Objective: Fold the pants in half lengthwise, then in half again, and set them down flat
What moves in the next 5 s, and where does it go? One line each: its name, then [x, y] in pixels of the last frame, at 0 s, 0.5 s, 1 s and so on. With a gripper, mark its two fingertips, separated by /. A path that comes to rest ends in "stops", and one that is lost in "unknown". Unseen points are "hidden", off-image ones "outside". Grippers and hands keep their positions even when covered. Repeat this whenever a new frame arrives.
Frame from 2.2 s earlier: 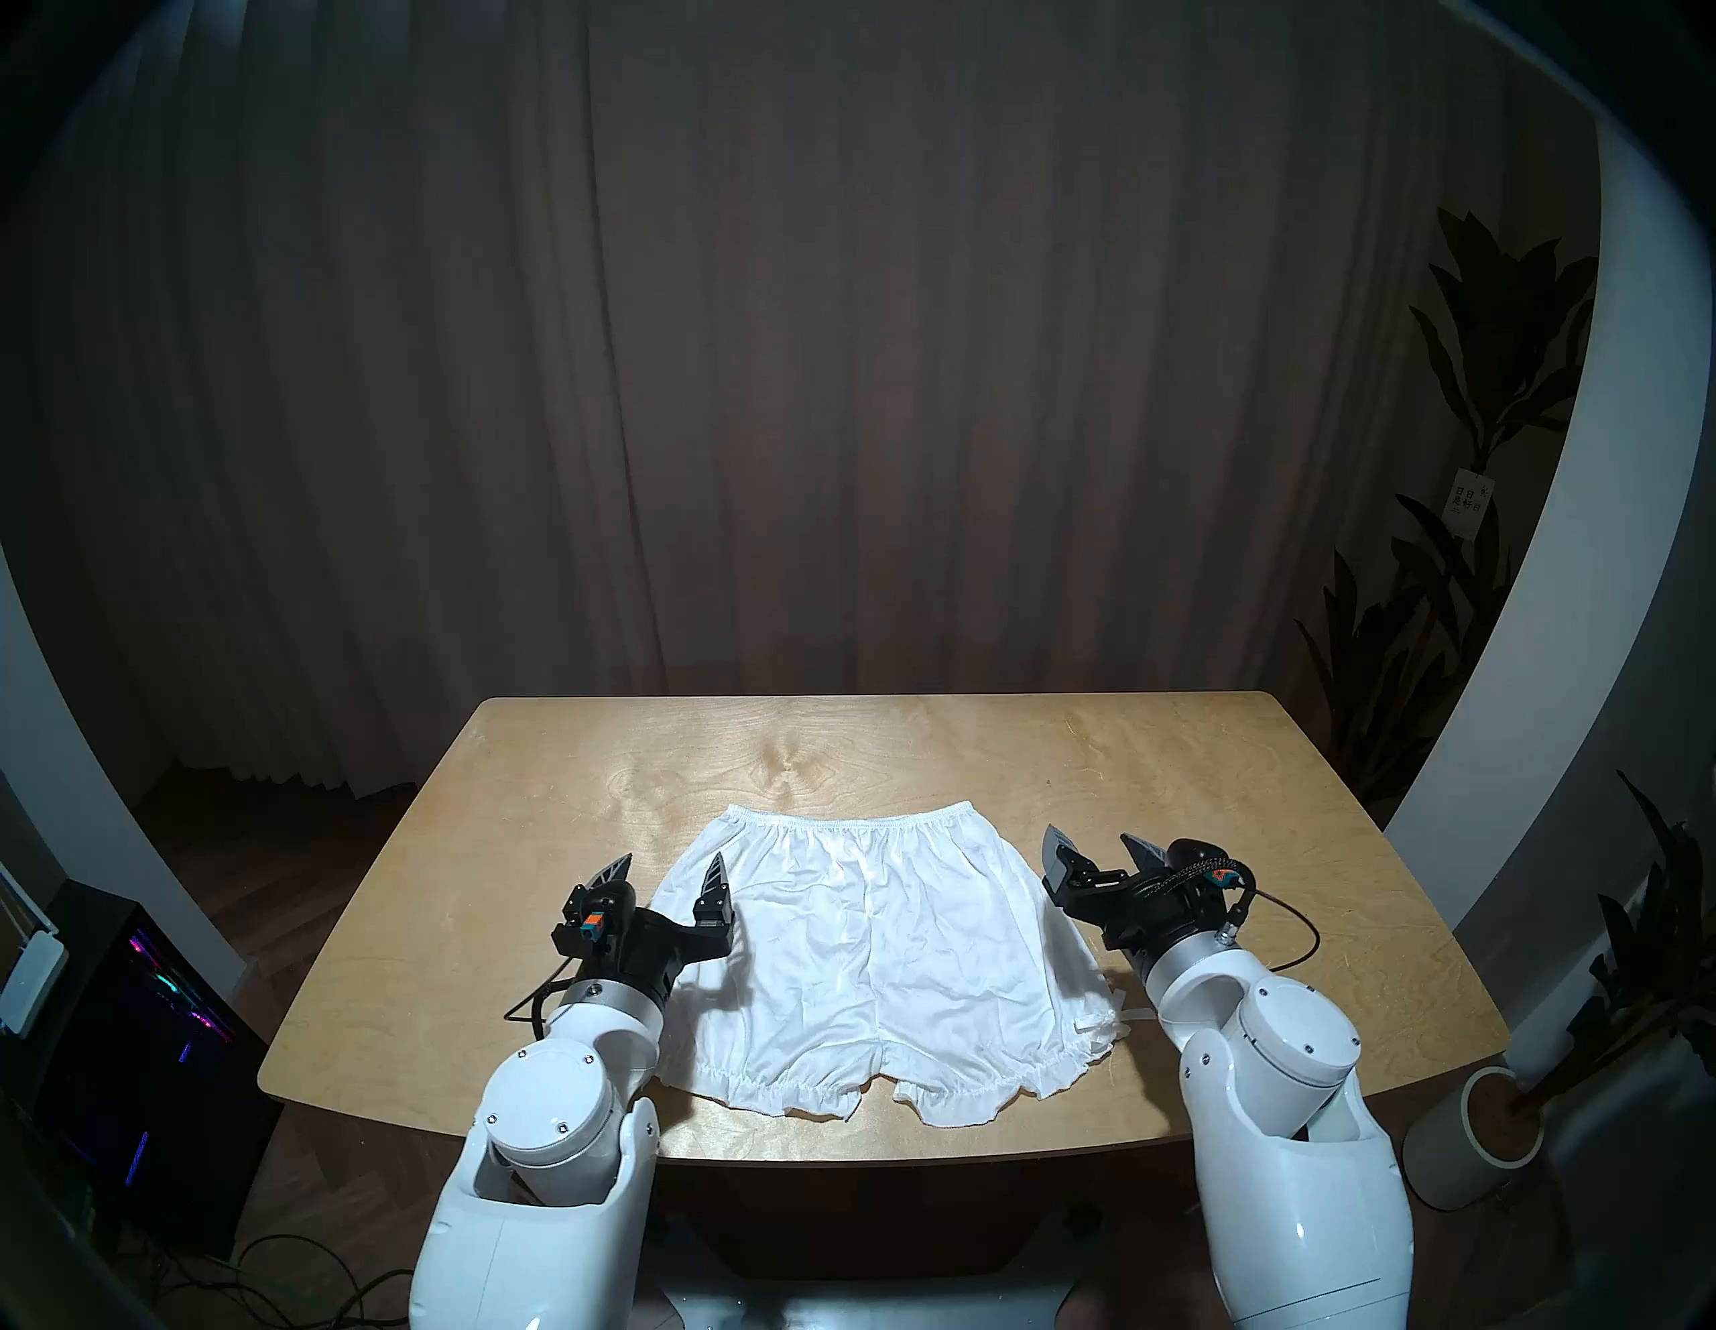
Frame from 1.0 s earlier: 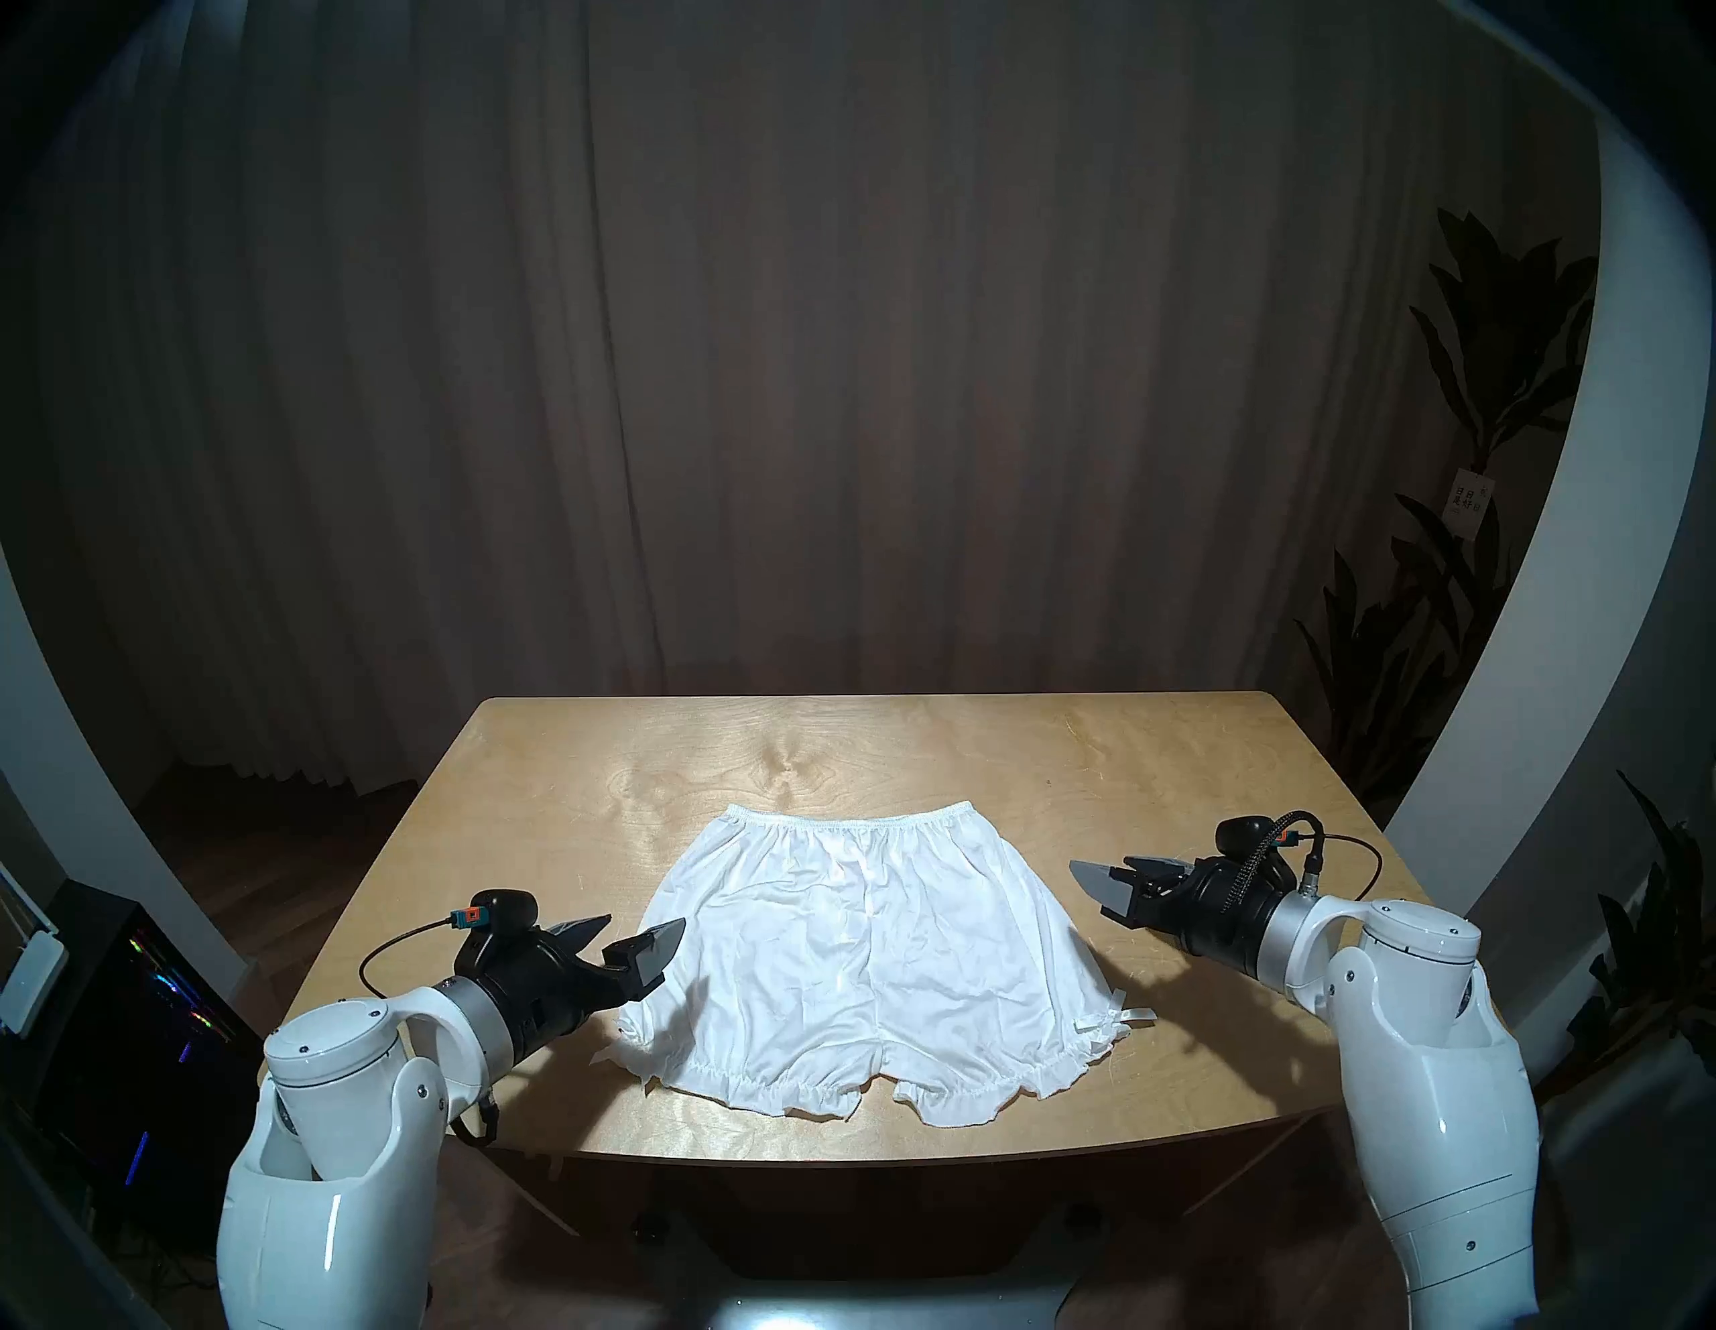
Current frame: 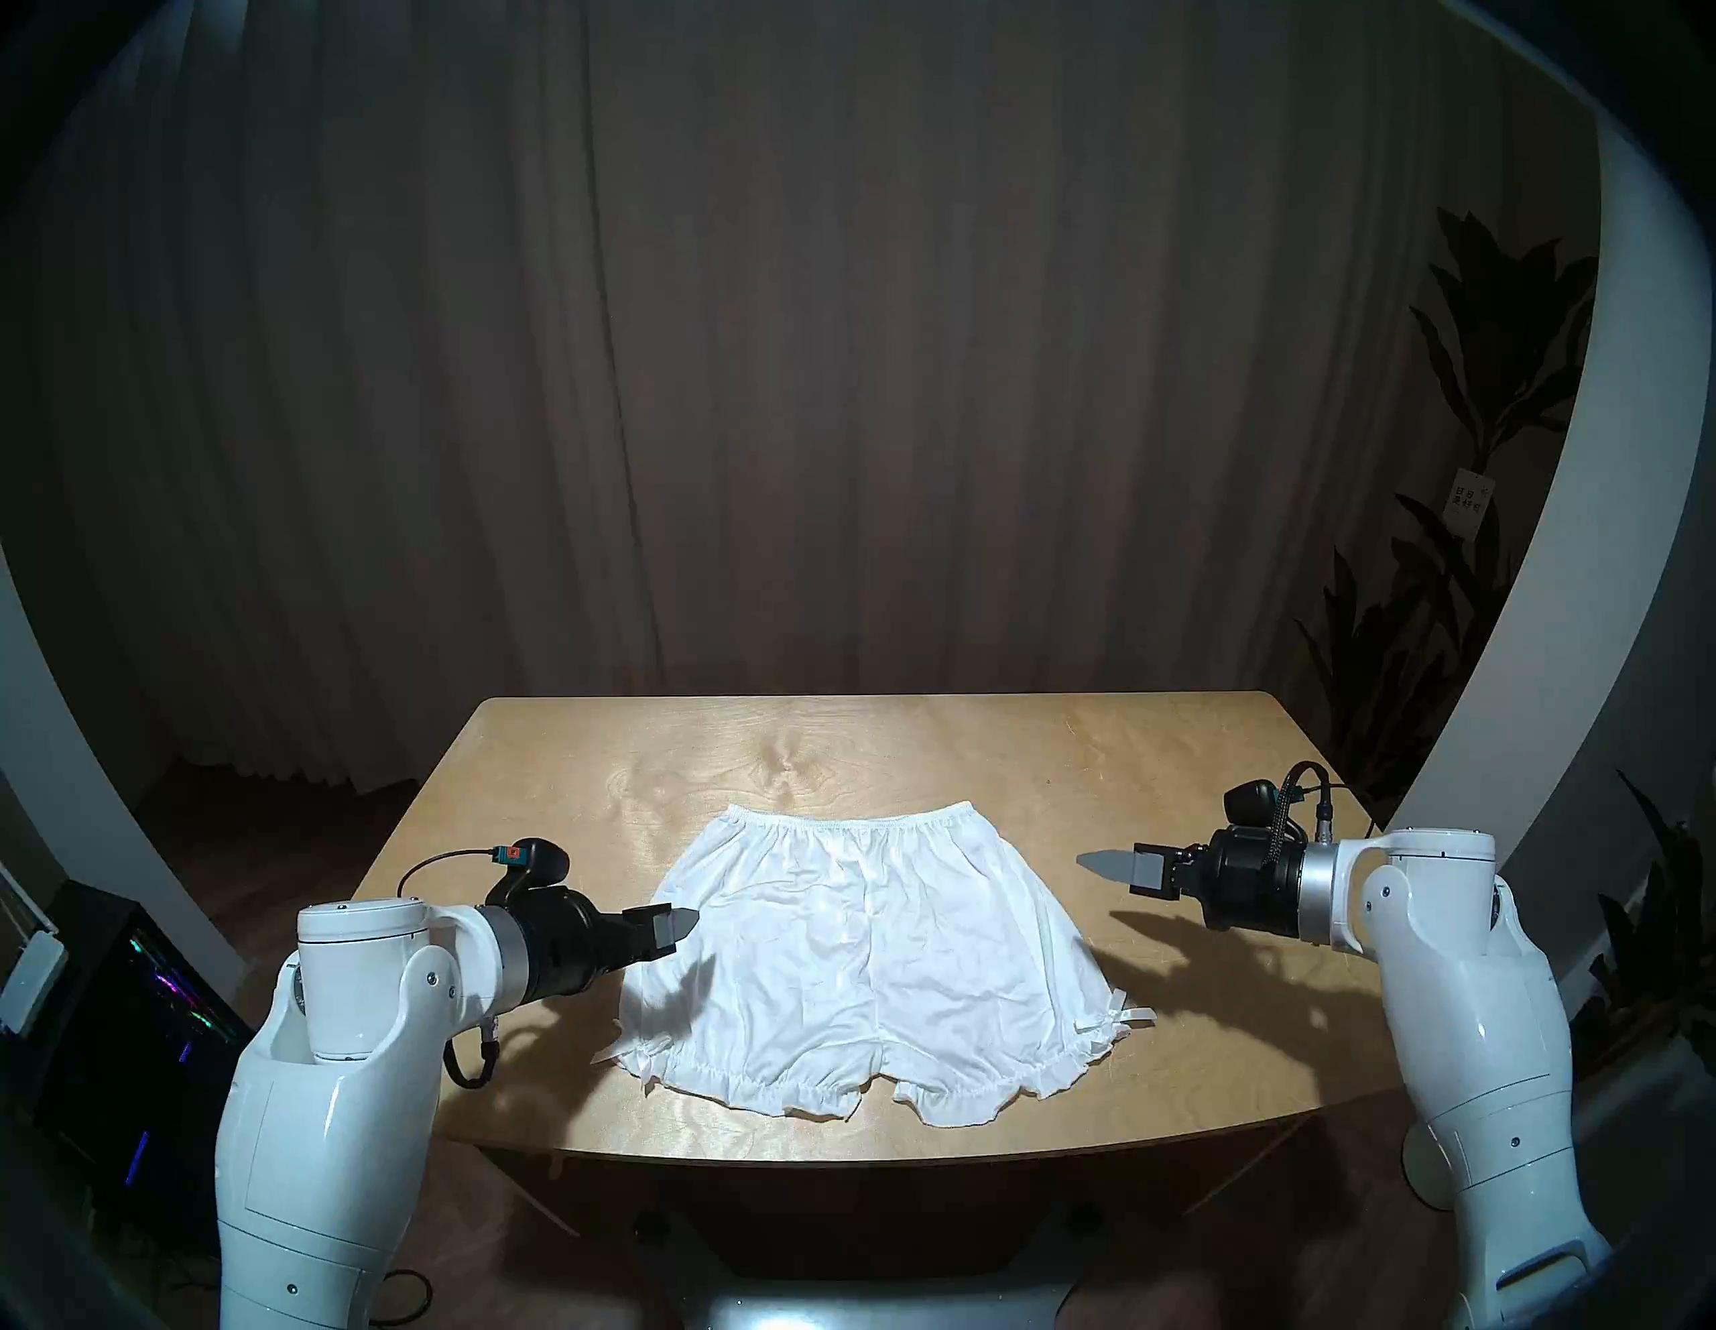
robot's left gripper: [630, 920]/[693, 918] [612, 894]/[675, 885] [653, 922]/[712, 918] [641, 932]/[697, 929] [621, 950]/[677, 949] [618, 945]/[676, 940] [633, 936]/[690, 928] [644, 933]/[701, 922] [644, 935]/[701, 923] [644, 938]/[701, 926] [703, 934]/[705, 933]
robot's right gripper: [1112, 865]/[1078, 860] [1113, 831]/[1065, 833] [1100, 858]/[1058, 855] [1100, 895]/[1063, 888] [1095, 907]/[1061, 903] [1087, 906]/[1053, 903] [1065, 915]/[1031, 911] [1060, 918]/[1025, 913] [1070, 917]/[1035, 911] [1073, 911]/[1038, 904] [1081, 906]/[1047, 897]

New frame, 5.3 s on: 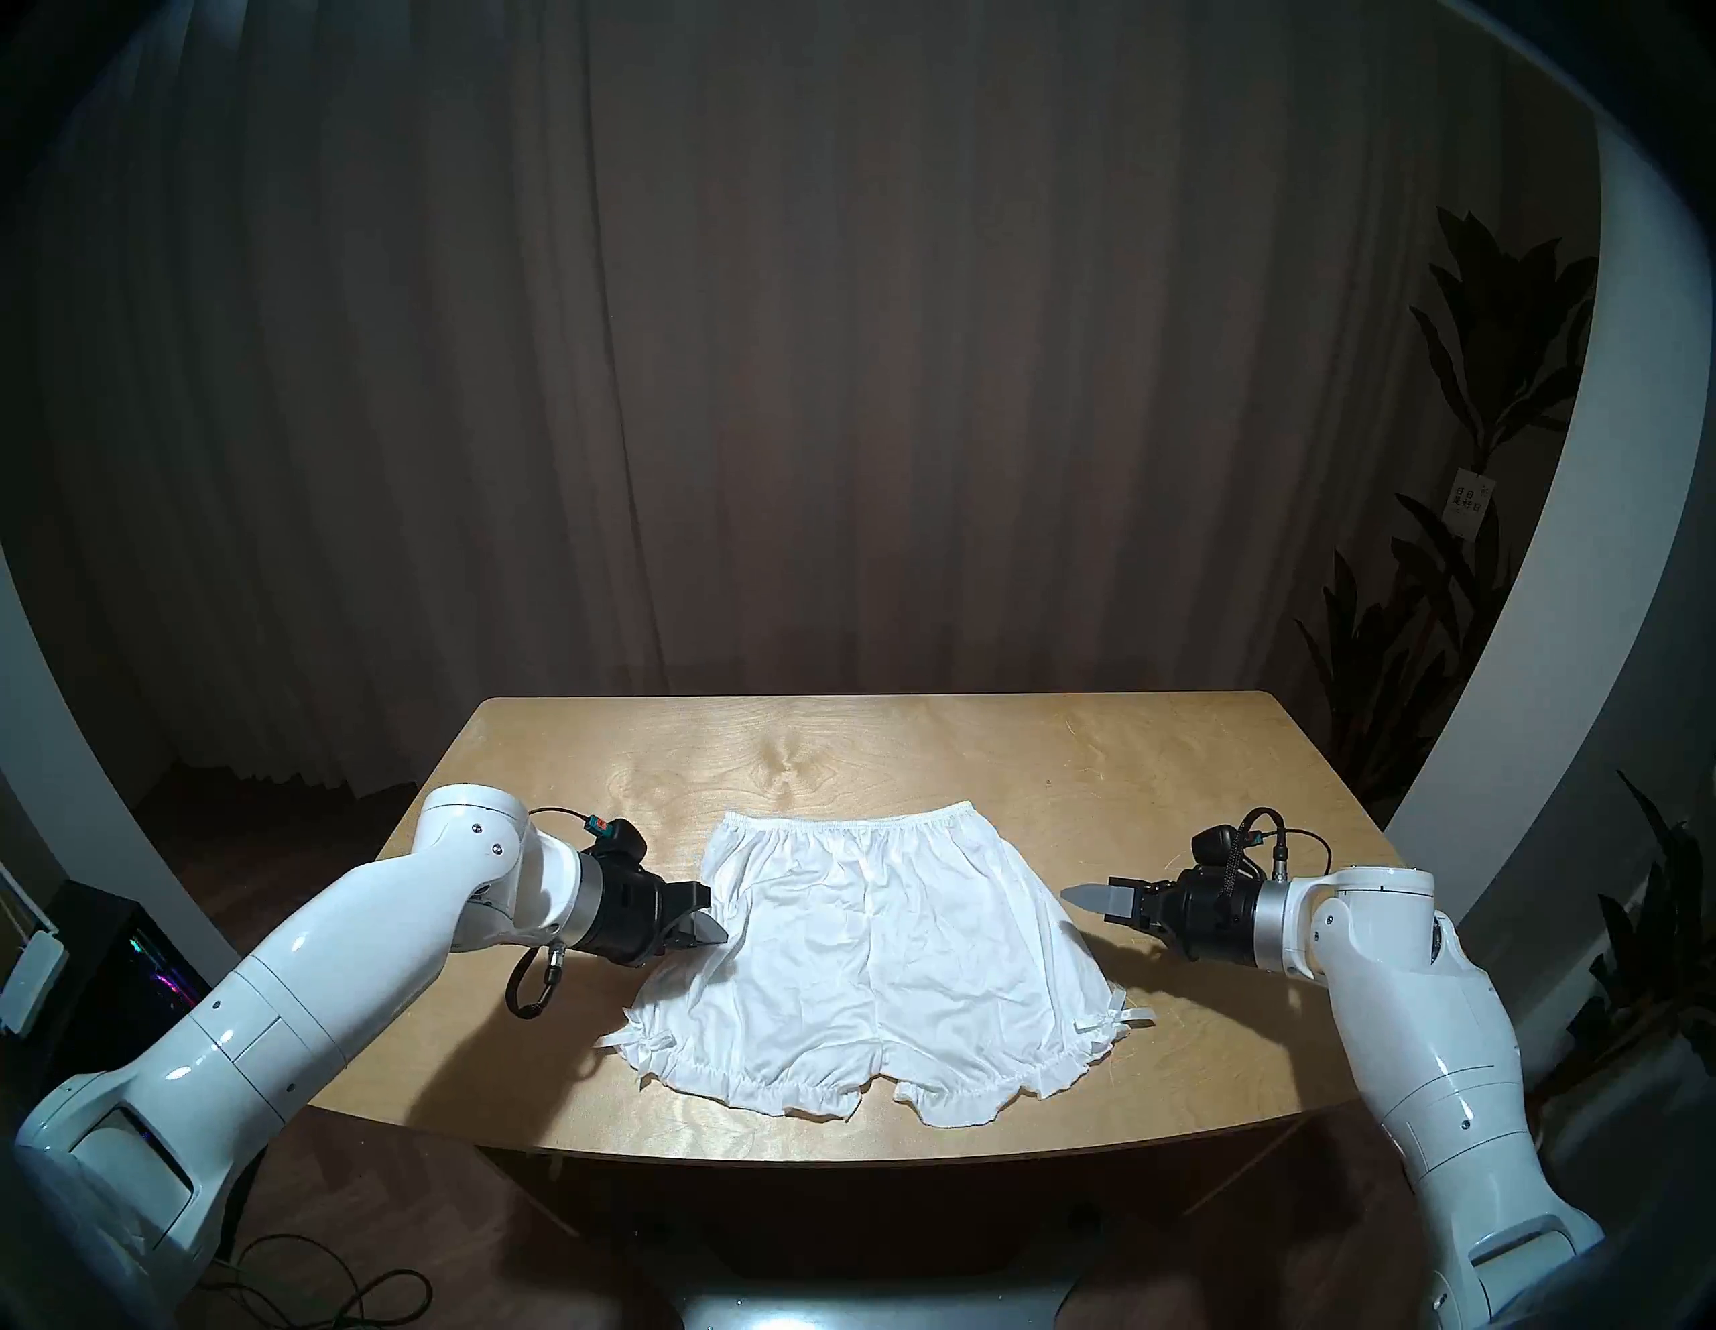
white ruffled shorts: [877, 968] [899, 971] [921, 975] [947, 977] [965, 978] stops
robot's left gripper: [723, 943]/[724, 942] [761, 902]/[763, 901] [869, 907]/[872, 906] [956, 877]/[958, 876] [1010, 892]/[1013, 891] [1027, 880]/[1055, 873] [1030, 873]/[1109, 855] [1072, 850]/[1150, 828] [942, 820]/[1012, 792] [823, 817]/[889, 783] [773, 847]/[838, 808]
robot's right gripper: [1096, 904]/[1062, 895] [1113, 901]/[1082, 890] [1149, 900]/[1123, 886] [1189, 903]/[1167, 887] [1207, 906]/[1188, 892] [1209, 907]/[1191, 895] [1206, 901]/[1188, 892] [1216, 906]/[1197, 901] [1215, 895]/[1193, 891] [1175, 850]/[1151, 849] [1141, 809]/[1113, 808]

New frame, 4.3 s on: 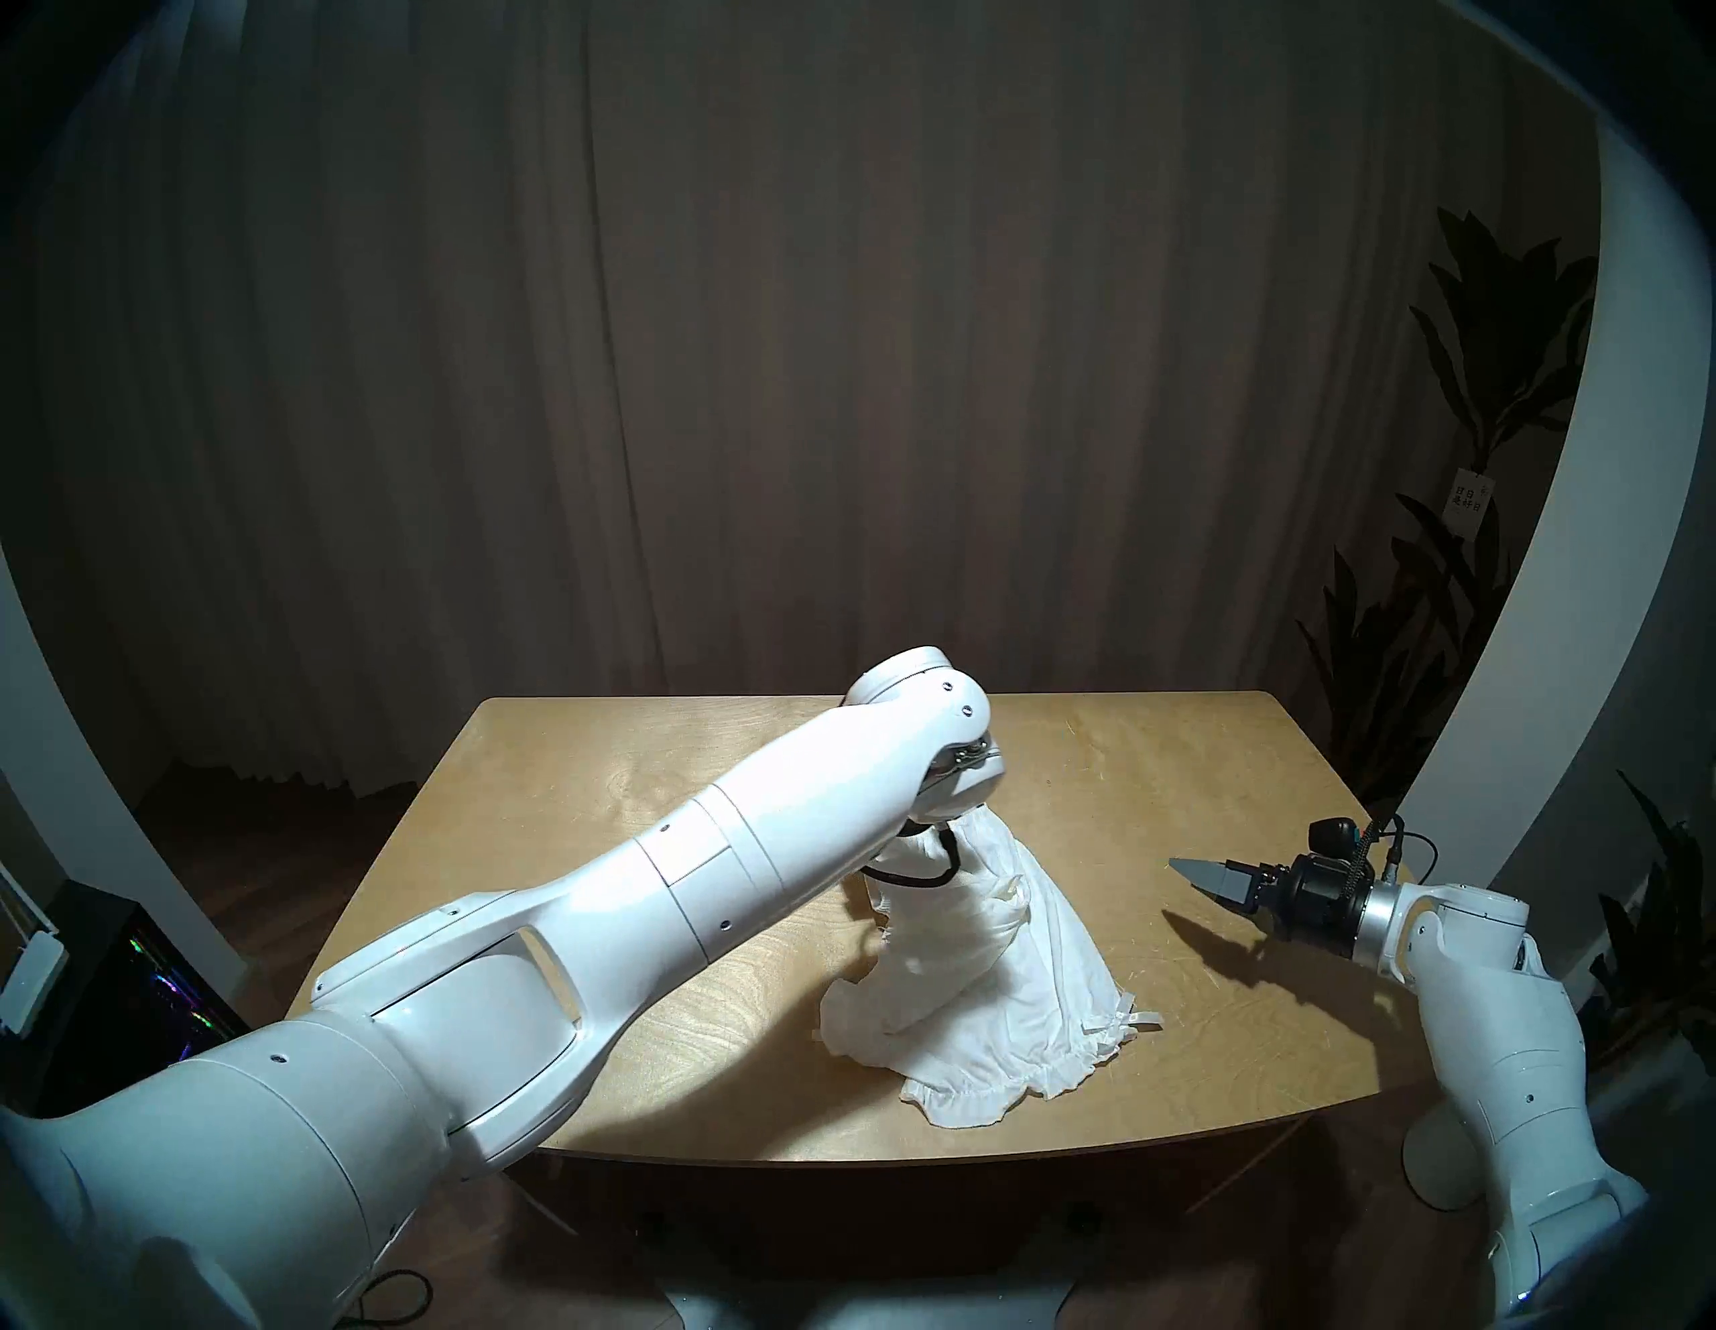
robot's left gripper: [863, 831]/[929, 800] [784, 826]/[849, 788] [771, 888]/[833, 849] [773, 929]/[844, 884] [776, 912]/[840, 861] [830, 907]/[884, 862] [861, 899]/[913, 861] [897, 900]/[940, 872] [906, 874]/[913, 869] [952, 829]/[953, 828] [981, 813]/[983, 811]
robot's right gripper: [1194, 865]/[1169, 863] [1151, 829]/[1125, 828] [1134, 782]/[1104, 780] [1130, 757]/[1095, 752] [1128, 750]/[1091, 741] [1141, 740]/[1104, 729] [1151, 744]/[1115, 731] [1162, 752]/[1126, 738] [1166, 751]/[1130, 737] [1174, 758]/[1138, 742] [1192, 776]/[1156, 760]

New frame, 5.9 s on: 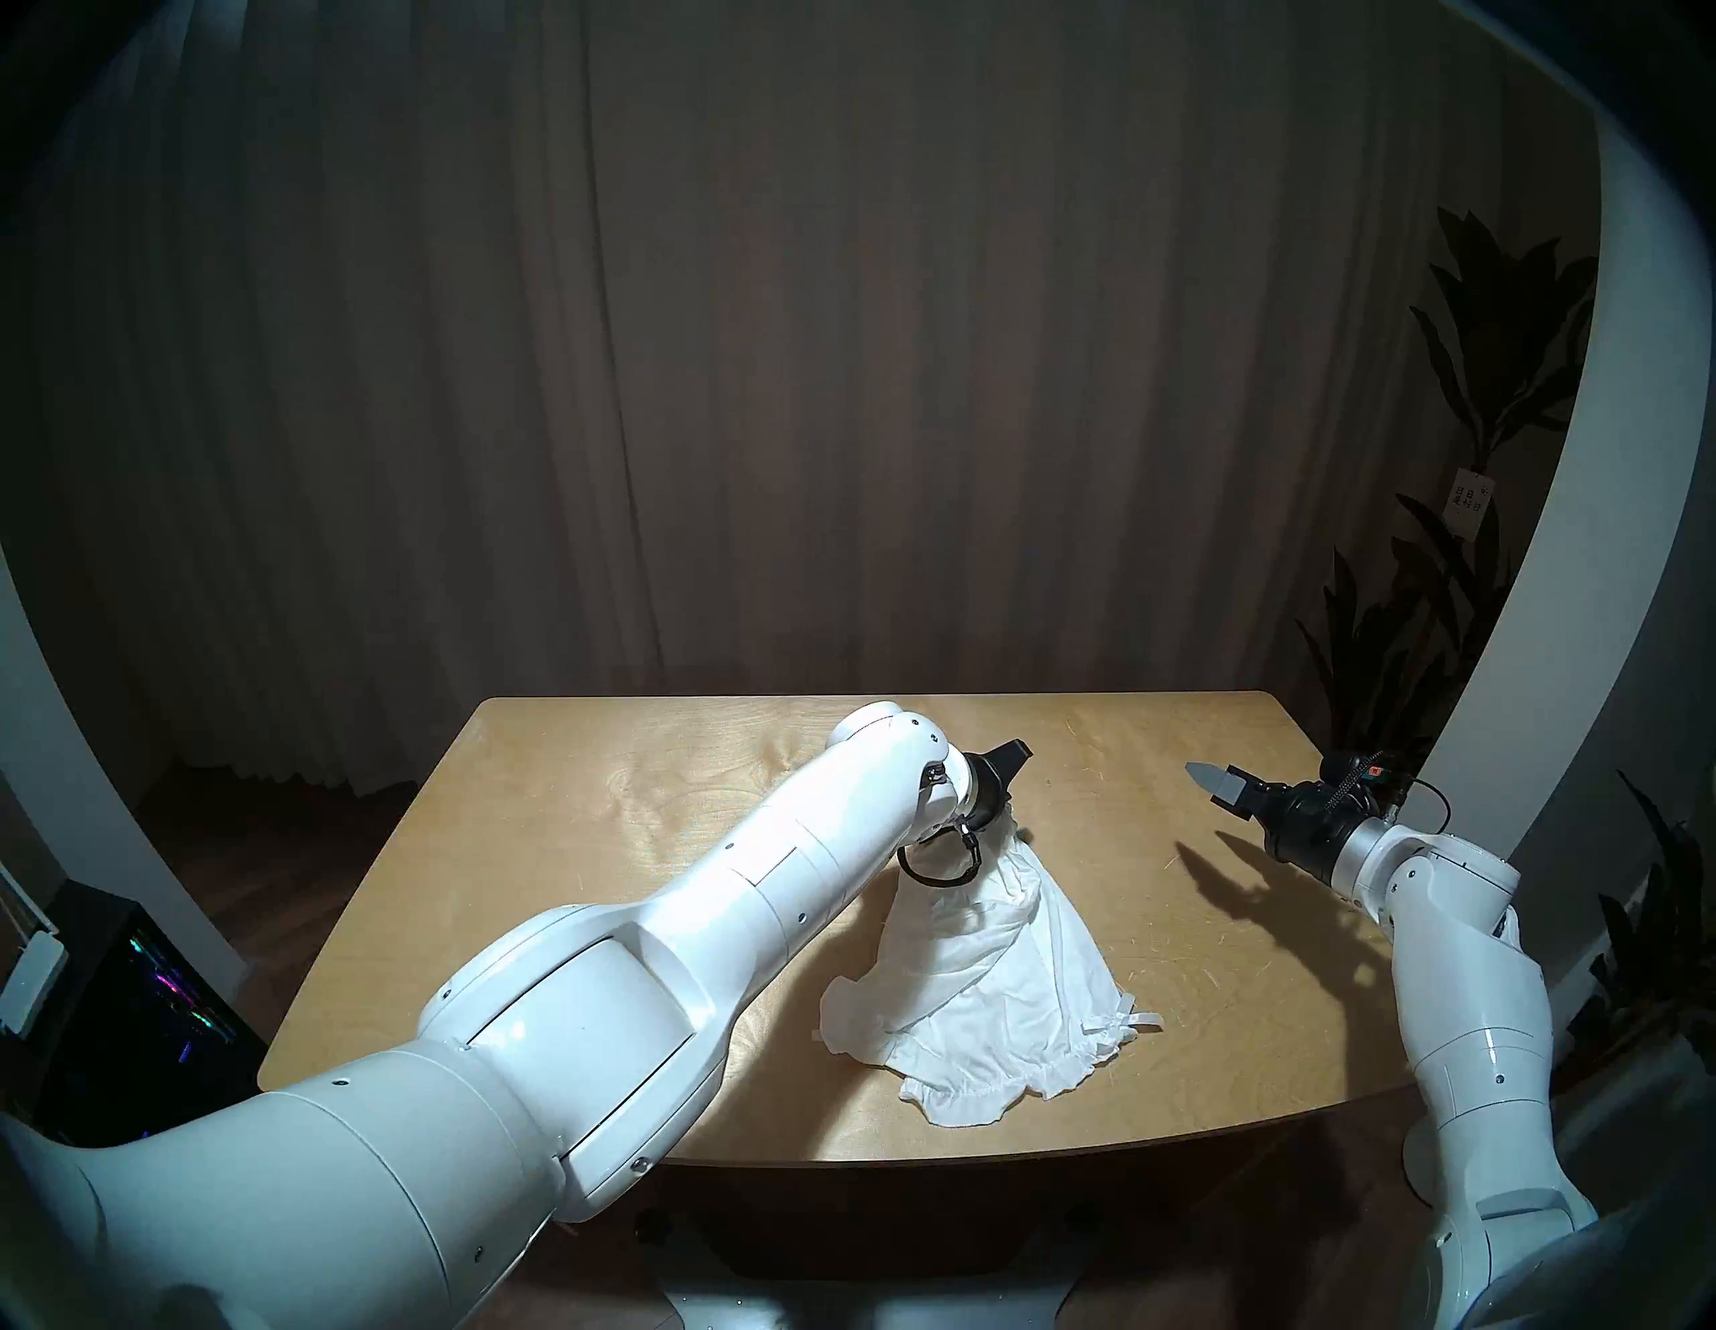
white ruffled shorts: [979, 971] [976, 963] [976, 960] [973, 953] [971, 945] [971, 942] [971, 941] [968, 937] [962, 929] [947, 914] [947, 914]
robot's left gripper: [1008, 803]/[1010, 802] [998, 804]/[1049, 763] [1019, 806]/[1073, 768] [988, 803]/[1042, 767] [984, 785]/[1040, 753] [992, 767]/[1051, 738] [980, 780]/[1039, 753] [969, 789]/[1029, 761] [892, 797]/[950, 768] [907, 765]/[963, 732] [959, 713]/[1018, 677]
robot's right gripper: [1222, 784]/[1187, 766] [1224, 787]/[1189, 768] [1207, 786]/[1171, 769] [1197, 780]/[1161, 765] [1194, 780]/[1158, 763] [1193, 781]/[1157, 764] [1164, 781]/[1128, 766] [1146, 763]/[1108, 751] [1123, 751]/[1084, 741] [1098, 754]/[1058, 746] [1110, 759]/[1069, 750]

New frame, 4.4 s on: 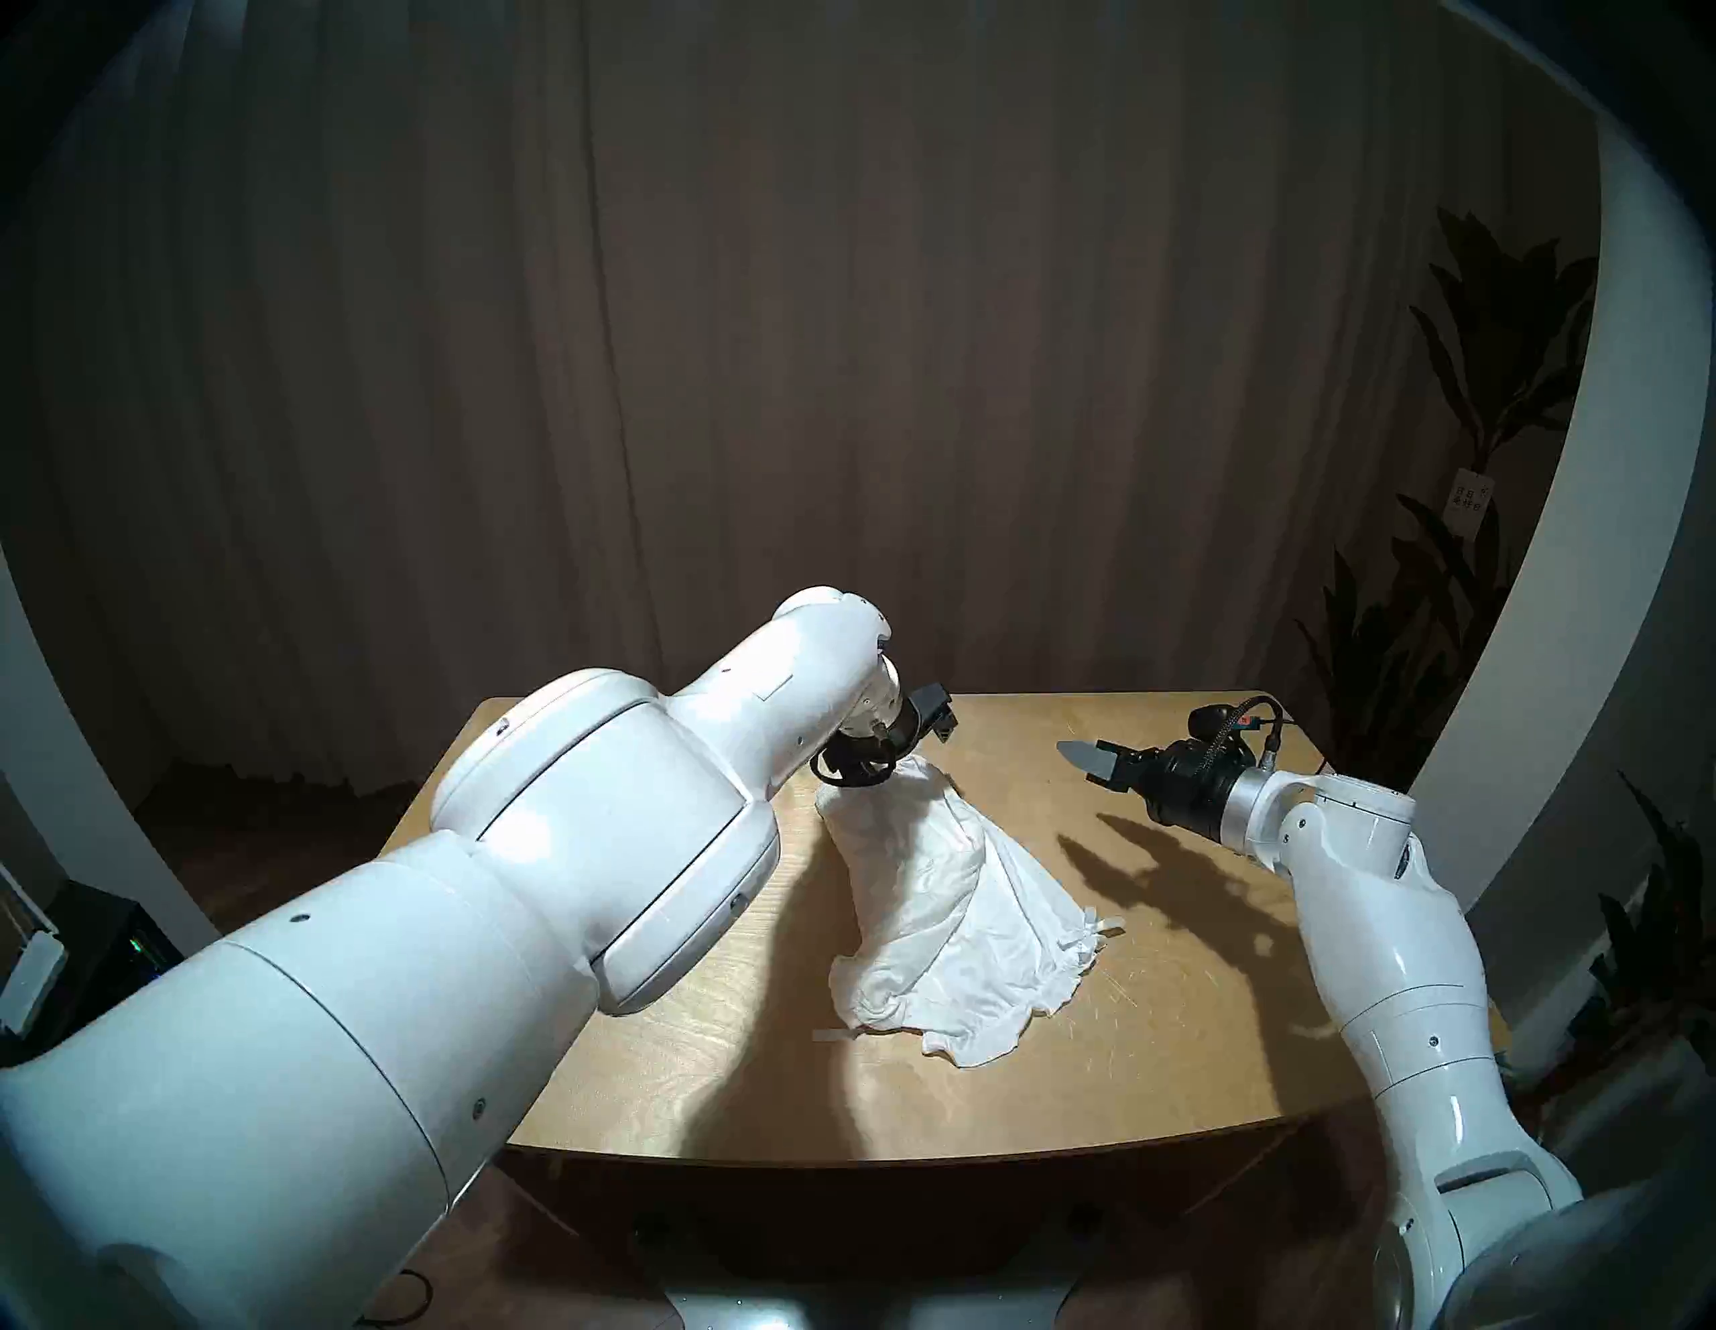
robot's left gripper: [890, 776]/[947, 743] [960, 723]/[1018, 688] [880, 711]/[935, 675] [724, 761]/[775, 724] [660, 792]/[711, 754] [667, 795]/[714, 751] [707, 801]/[748, 752] [743, 807]/[774, 751] [783, 810]/[803, 750] [819, 810]/[829, 756] [826, 810]/[833, 765]
robot's right gripper: [1097, 754]/[1058, 745] [1112, 758]/[1071, 749] [1063, 760]/[1022, 754] [997, 754]/[953, 753] [970, 755]/[923, 758] [984, 762]/[935, 766] [992, 771]/[941, 774] [986, 775]/[936, 777] [979, 767]/[929, 765] [968, 783]/[921, 777] [958, 781]/[911, 772]

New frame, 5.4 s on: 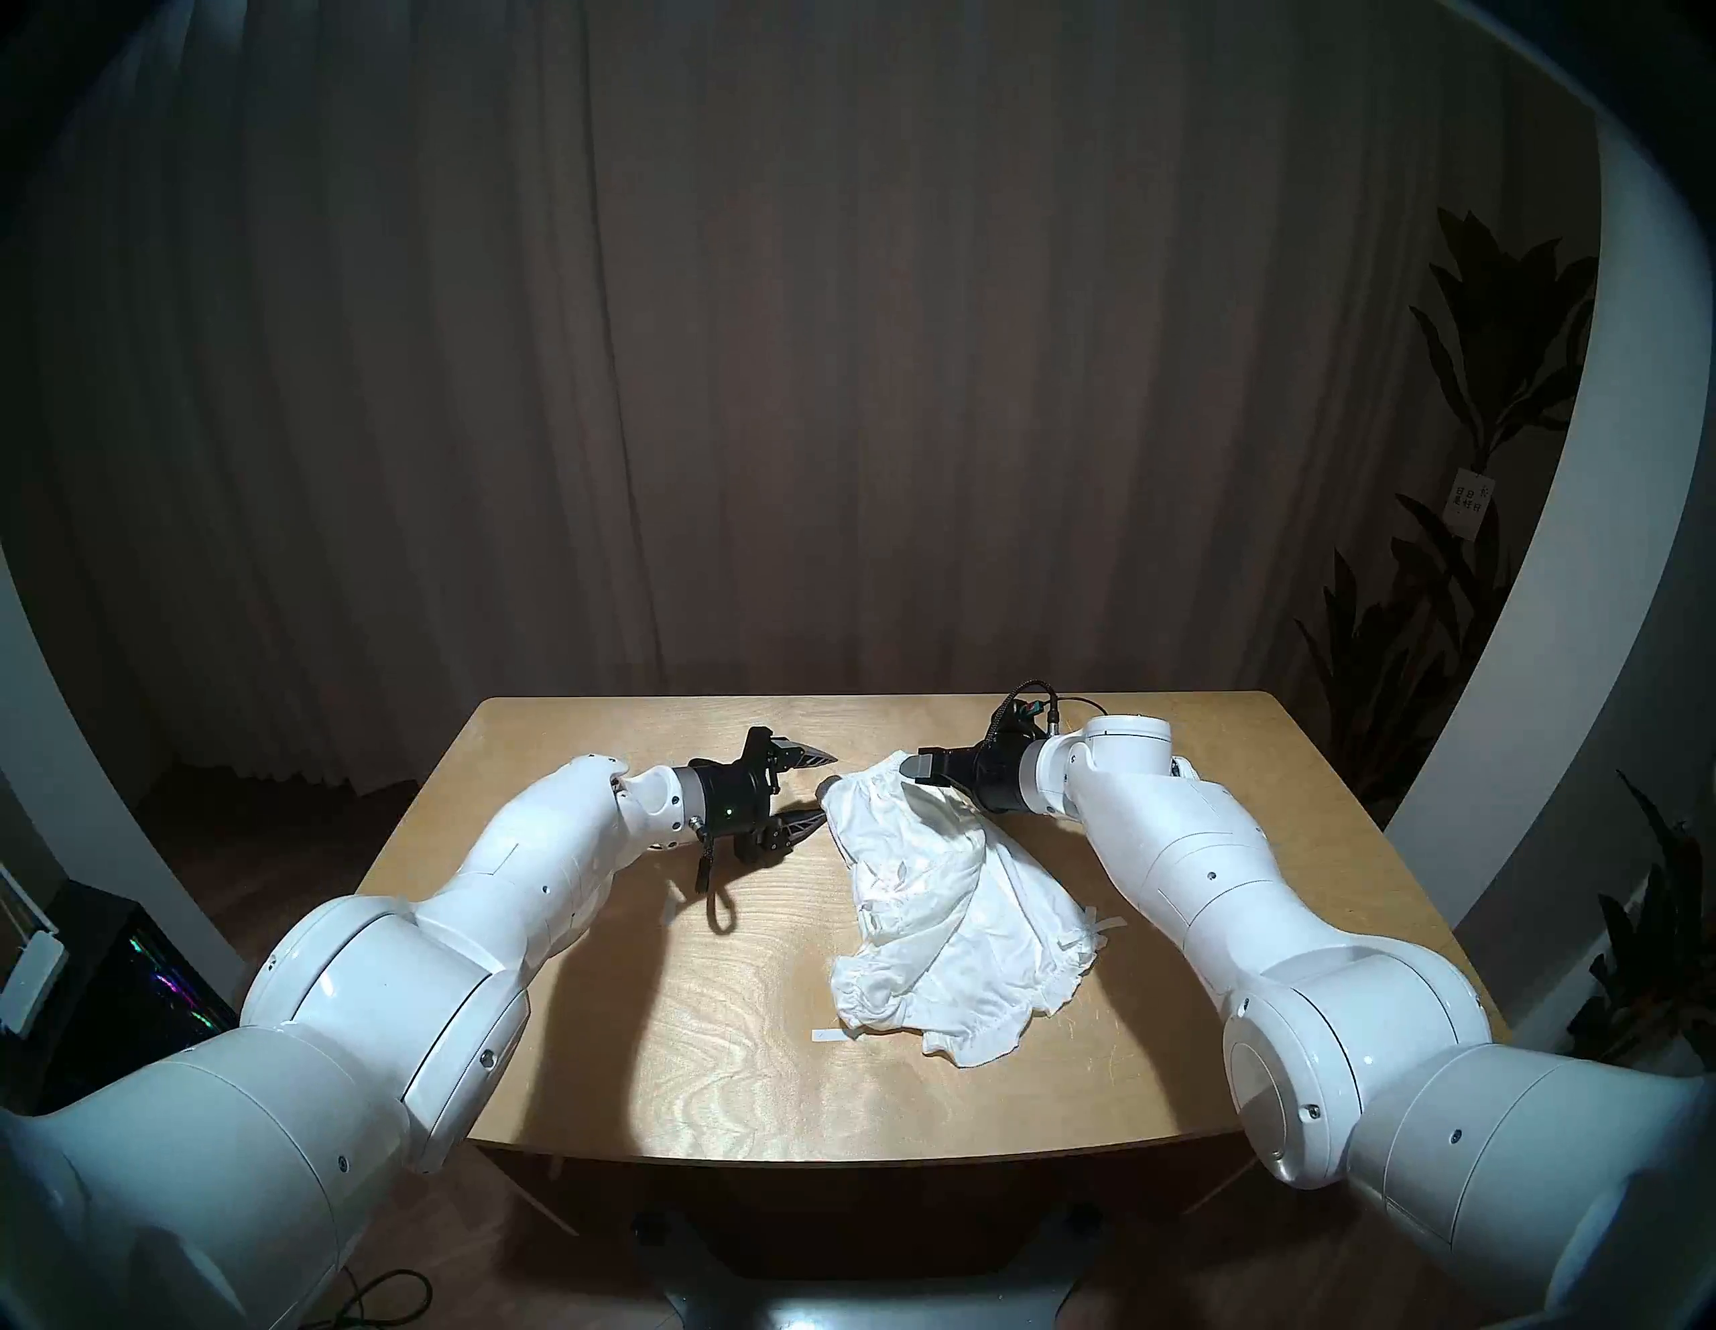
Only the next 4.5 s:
robot's left gripper: [831, 812]/[838, 766] [845, 827]/[855, 776] [862, 851]/[874, 813] [842, 883]/[860, 849] [807, 892]/[834, 859] [796, 880]/[832, 841] [810, 867]/[849, 825] [820, 858]/[850, 829] [836, 833]/[837, 831] [817, 817]/[819, 815]
robot's right gripper: [945, 780]/[899, 770] [939, 781]/[894, 767] [939, 779]/[895, 764] [947, 784]/[903, 776] [945, 782]/[924, 783] [946, 795]/[906, 802] [947, 799]/[910, 807] [933, 794]/[896, 802] [919, 792]/[892, 797] [909, 777]/[908, 778]

